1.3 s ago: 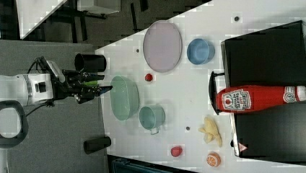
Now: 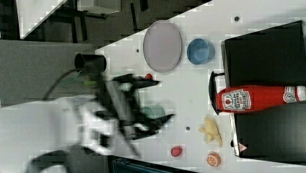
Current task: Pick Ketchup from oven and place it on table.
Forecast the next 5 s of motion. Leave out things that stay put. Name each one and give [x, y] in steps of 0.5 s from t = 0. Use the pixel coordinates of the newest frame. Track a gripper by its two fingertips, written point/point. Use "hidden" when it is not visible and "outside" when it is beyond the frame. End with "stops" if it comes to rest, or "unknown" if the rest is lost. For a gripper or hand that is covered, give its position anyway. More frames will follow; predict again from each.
red plush ketchup bottle: [259, 98] [259, 98] [258, 94] [254, 90] [247, 87] [198, 78] [110, 63] [129, 70] [157, 78] [184, 87] [186, 90]
black robot gripper: [160, 82]/[175, 115] [220, 86]/[233, 120] [236, 88]/[246, 117] [233, 87]/[241, 111] [226, 85]/[235, 108] [184, 81]/[193, 100] [108, 75]/[116, 88] [127, 80]/[134, 91] [154, 86]/[161, 95] [179, 91]/[186, 100] [172, 93]/[180, 104]

